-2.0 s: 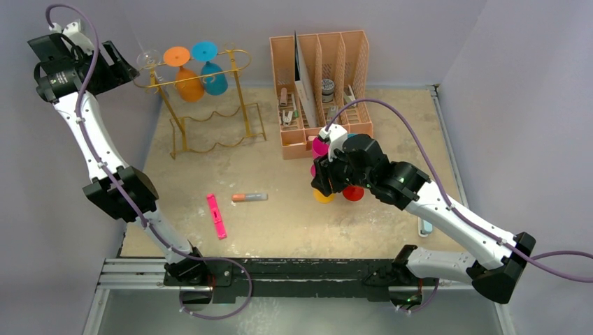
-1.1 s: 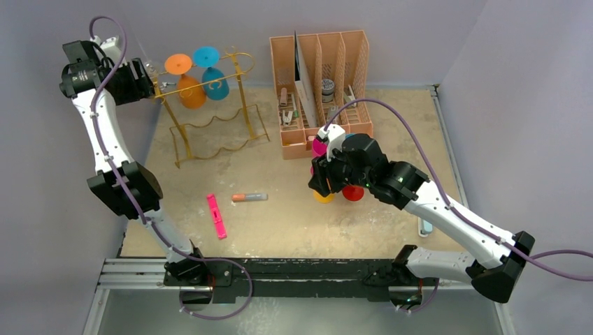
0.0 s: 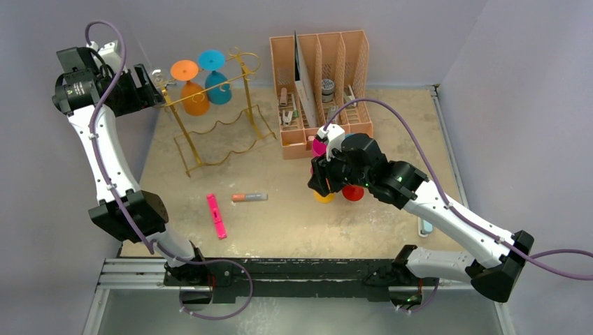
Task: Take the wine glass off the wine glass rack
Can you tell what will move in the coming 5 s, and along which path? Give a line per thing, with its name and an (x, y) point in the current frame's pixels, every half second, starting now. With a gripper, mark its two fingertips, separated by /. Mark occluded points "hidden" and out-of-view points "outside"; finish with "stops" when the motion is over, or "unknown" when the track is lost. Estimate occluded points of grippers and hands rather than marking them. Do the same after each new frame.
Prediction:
clear wine glass: (165, 91) (165, 91) (165, 91) (165, 91) (165, 91) (165, 91) (165, 91) (163, 88) (162, 86) (160, 82) (157, 76)
robot's left gripper: (142, 106)/(164, 100) (134, 97)/(160, 89) (133, 73)/(153, 65) (147, 77)/(156, 71) (152, 73)/(153, 72) (153, 72)/(154, 71) (150, 71)/(150, 70) (146, 62)/(146, 61) (146, 65)/(146, 64) (141, 56)/(141, 55) (137, 47)/(138, 47)

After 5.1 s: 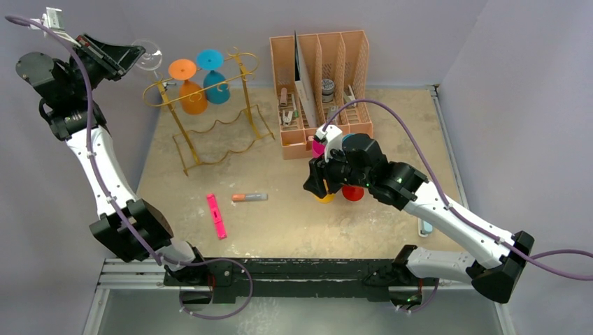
clear wine glass: (157, 75) (161, 76) (186, 84) (217, 110) (228, 143) (251, 159) (266, 164) (277, 166) (281, 164) (282, 157) (280, 163)
robot's left gripper: (140, 46)/(141, 46) (155, 59)/(156, 59) (186, 83)/(187, 84) (215, 117)/(216, 118) (242, 138)/(242, 139) (269, 157)/(270, 158) (281, 163)/(282, 163) (277, 164)/(280, 172) (275, 173)/(276, 176) (275, 175)/(276, 176) (264, 193)/(264, 195)
robot's right gripper: (304, 185)/(315, 175) (304, 186)/(315, 176) (304, 182)/(315, 172) (305, 173)/(317, 163) (293, 177)/(302, 166) (283, 175)/(291, 166) (279, 175)/(280, 173) (279, 174)/(279, 174) (278, 173)/(278, 173) (278, 175)/(282, 172) (301, 163)/(317, 152)

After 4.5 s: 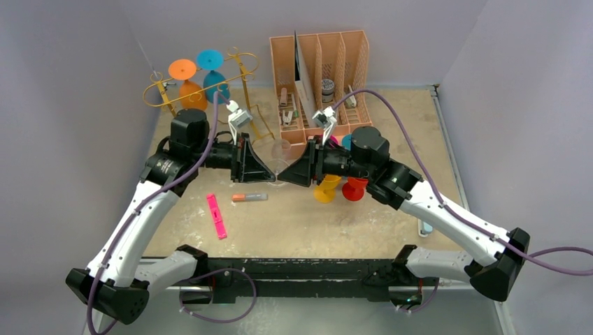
clear wine glass: (282, 156) (280, 164) (283, 170) (288, 174) (289, 177) (290, 180) (292, 181) (297, 183) stops
robot's left gripper: (275, 176)/(276, 177) (264, 194)/(264, 196) (265, 206)/(264, 208) (266, 211)/(265, 213) (266, 214)/(265, 216) (266, 215)/(265, 218) (265, 215)/(264, 217) (266, 214)/(265, 216) stops
robot's right gripper: (278, 176)/(283, 172) (302, 162)/(319, 152) (313, 138)/(322, 139) (309, 142)/(314, 145) (308, 144)/(314, 147) (309, 145)/(313, 148) (309, 152)/(310, 155) (313, 155)/(312, 158) (316, 159)/(315, 160) stops

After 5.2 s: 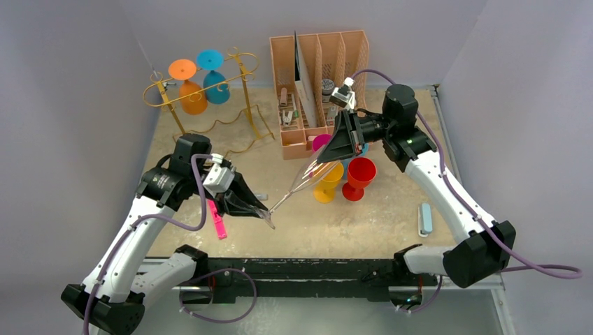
clear wine glass: (299, 185) (297, 187) (302, 195) (309, 199) (322, 197) (340, 197) (362, 192) (381, 191) (382, 176) (379, 170) (375, 167)
robot's left gripper: (268, 209)/(266, 214) (270, 200)/(263, 219) (267, 191)/(260, 222) (258, 167)/(265, 196) (245, 153)/(263, 175) (247, 150)/(265, 172) (248, 150)/(265, 171) (246, 151)/(264, 172) (243, 155)/(262, 174) (241, 154)/(261, 173) (237, 150)/(258, 170)
robot's right gripper: (317, 160)/(317, 161) (315, 163)/(315, 164) (315, 171)/(315, 171) (311, 190)/(313, 189) (318, 193)/(319, 191) (334, 203)/(336, 201) (359, 195)/(361, 193) (374, 188)/(377, 188) (377, 170)/(380, 170) (374, 160)/(377, 160) (373, 155)/(376, 155)

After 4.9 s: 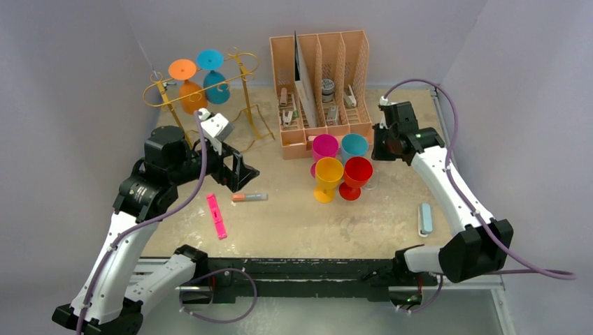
orange wine glass: (189, 87) (189, 87) (189, 87) (189, 87) (189, 87) (189, 87) (189, 87) (189, 87) (186, 83) (183, 79) (183, 75)
robot's left gripper: (237, 151)/(258, 171) (234, 148)/(256, 167) (234, 134)/(258, 150) (211, 94)/(240, 101) (177, 71)/(204, 68) (167, 62)/(195, 59) (157, 61)/(181, 56) (177, 63)/(190, 60) (180, 68)/(187, 66) (179, 67)/(183, 66) (181, 64)/(183, 62)
robot's right gripper: (374, 156)/(376, 156) (368, 152)/(381, 152) (362, 145)/(380, 145) (347, 151)/(363, 149) (337, 153)/(349, 151) (334, 152)/(345, 152) (334, 153)/(345, 153) (335, 154)/(346, 155) (335, 155)/(346, 156) (336, 155)/(348, 158) (337, 157)/(350, 161)

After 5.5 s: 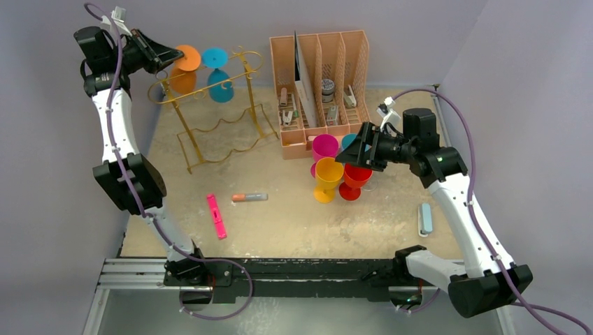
orange wine glass: (185, 70) (184, 67) (178, 61) (167, 54) (168, 64) (199, 82) (238, 101) (278, 142) (295, 158) stops
robot's left gripper: (181, 52)/(182, 52) (181, 51)/(181, 50) (176, 45)/(176, 45) (166, 39)/(167, 39) (171, 58)/(172, 58) (186, 78)/(186, 79) (236, 102)/(236, 103) (277, 142)/(277, 143) (296, 157)/(297, 158) stops
robot's right gripper: (337, 158)/(351, 162) (337, 158)/(351, 163) (339, 159)/(352, 163) (338, 159)/(351, 162) (338, 158)/(351, 161) (336, 157)/(349, 160) (332, 154)/(341, 157) (314, 166)/(320, 162) (307, 167)/(311, 163) (304, 162)/(305, 161) (302, 162)/(303, 162)

